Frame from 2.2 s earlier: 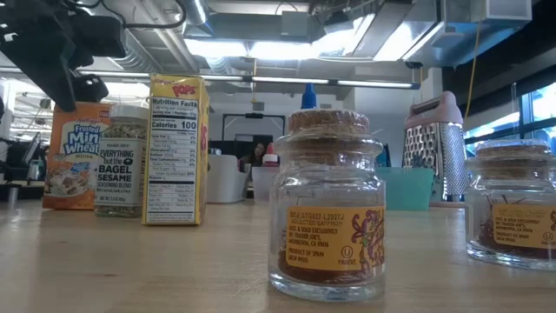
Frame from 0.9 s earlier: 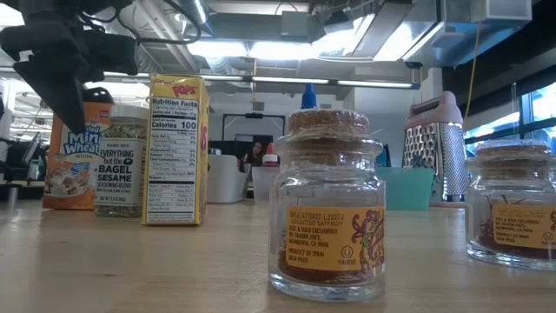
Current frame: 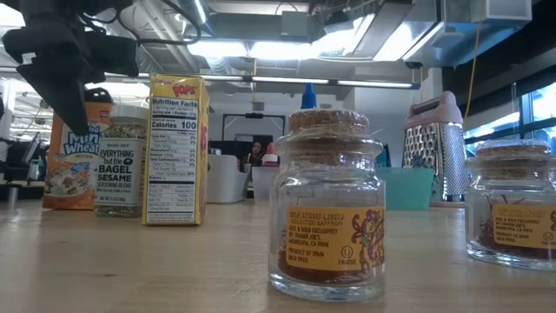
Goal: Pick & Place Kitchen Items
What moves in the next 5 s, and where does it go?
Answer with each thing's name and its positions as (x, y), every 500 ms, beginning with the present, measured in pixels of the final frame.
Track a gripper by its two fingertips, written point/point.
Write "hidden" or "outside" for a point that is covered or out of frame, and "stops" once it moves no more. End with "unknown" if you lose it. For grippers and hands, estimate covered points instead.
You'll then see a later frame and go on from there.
orange Frosted Mini-Wheats cereal box: (80, 156) (80, 156) (80, 156) (81, 156) (82, 146) (83, 140) (82, 139) (75, 126) (116, 77) (190, 7) (220, 0)
robot's left gripper: (103, 151)/(84, 138) (100, 164)/(80, 157) (98, 167)/(78, 162) (76, 155)/(57, 150) (90, 126)/(78, 117) (89, 125)/(79, 118) (88, 125)/(78, 118) (69, 129)/(58, 122) (99, 60)/(92, 51) outside outside

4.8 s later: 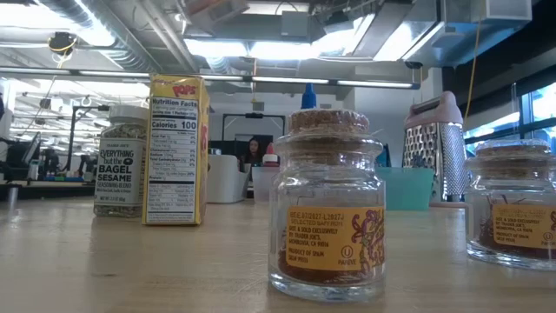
orange Frosted Mini-Wheats cereal box: (210, 0) (225, 0) (228, 0) (231, 0) (250, 0) (276, 0) (316, 2) (386, 8) (456, 14) (452, 46) (422, 86)
robot's left gripper: outside outside outside outside outside outside outside outside outside outside (181, 14)/(172, 4)
robot's right gripper: outside outside outside outside outside outside outside outside outside (425, 37)/(426, 43) (391, 76)/(393, 81)

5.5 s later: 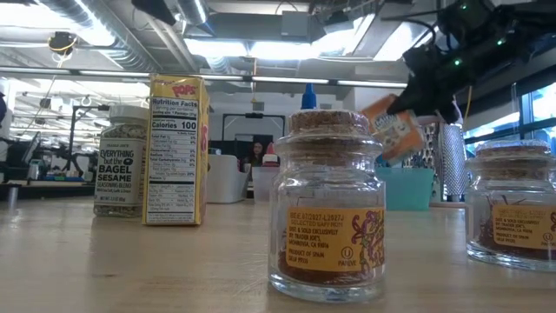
orange Frosted Mini-Wheats cereal box: (390, 130) (376, 143) (375, 143) (369, 132) (360, 130) (349, 141) (346, 148) (346, 150) (347, 152) (352, 157) (354, 160)
robot's right gripper: (386, 114)/(390, 117) (373, 132)/(377, 135) (370, 131)/(373, 134) (363, 112)/(365, 116) (354, 114)/(356, 119) (342, 128)/(344, 132) (340, 138)/(342, 142) (341, 141)/(345, 146) (343, 145)/(348, 150) (351, 155)/(356, 160) (351, 156)/(357, 161)

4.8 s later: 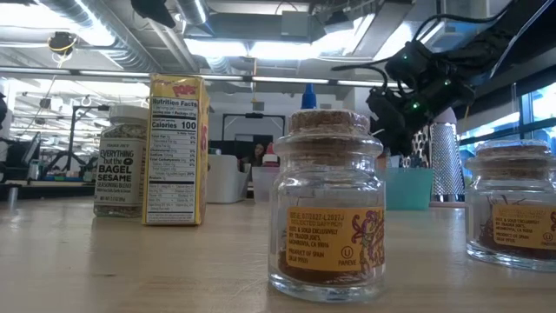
robot's left gripper: (173, 26)/(162, 9) (173, 26)/(162, 10) (173, 26)/(162, 10) (173, 26)/(162, 10) (172, 27)/(161, 10) (174, 27)/(163, 12) (171, 29)/(161, 13) (181, 19)/outside (176, 6)/outside outside outside
robot's right gripper: (353, 158)/(358, 162) (345, 146)/(350, 151) (351, 151)/(356, 156) (346, 146)/(353, 152) (338, 120)/(345, 129) (326, 43)/(330, 58) outside outside outside outside (335, 4)/(330, 39)

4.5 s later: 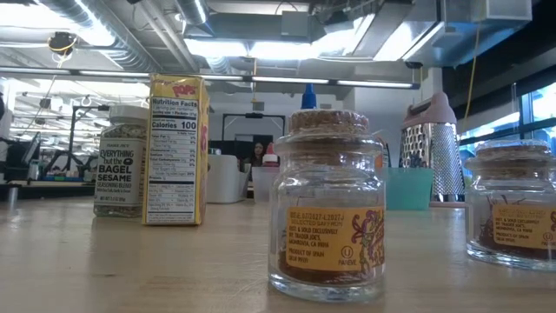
blue-capped marker: (309, 155) (309, 155) (309, 155) (309, 155) (309, 155) hidden (309, 155) (309, 155) (309, 155) (306, 135) (301, 102)
robot's right gripper: outside (335, 4)/(330, 39) (321, 58)/(323, 78) (323, 76)/(325, 96) (317, 90)/(321, 108) (303, 109)/(310, 124) (303, 110)/(309, 125) (297, 124)/(303, 139) (297, 128)/(302, 139) (295, 125)/(298, 134) (274, 21)/(280, 31)

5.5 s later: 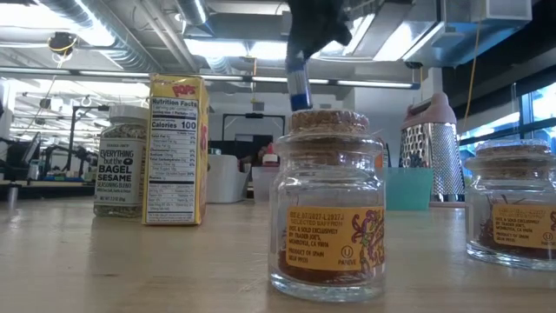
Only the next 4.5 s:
blue-capped marker: (297, 70) (288, 122) (287, 151) hidden hidden hidden hidden hidden hidden hidden
robot's right gripper: (289, 63)/(296, 67) (283, 100)/(290, 103) (285, 117)/(293, 118) (295, 130)/(304, 131) (291, 148)/(300, 148) (293, 150)/(302, 151) (293, 153)/(302, 154) (292, 154)/(302, 154) (291, 154)/(303, 154) (283, 141)/(298, 142)

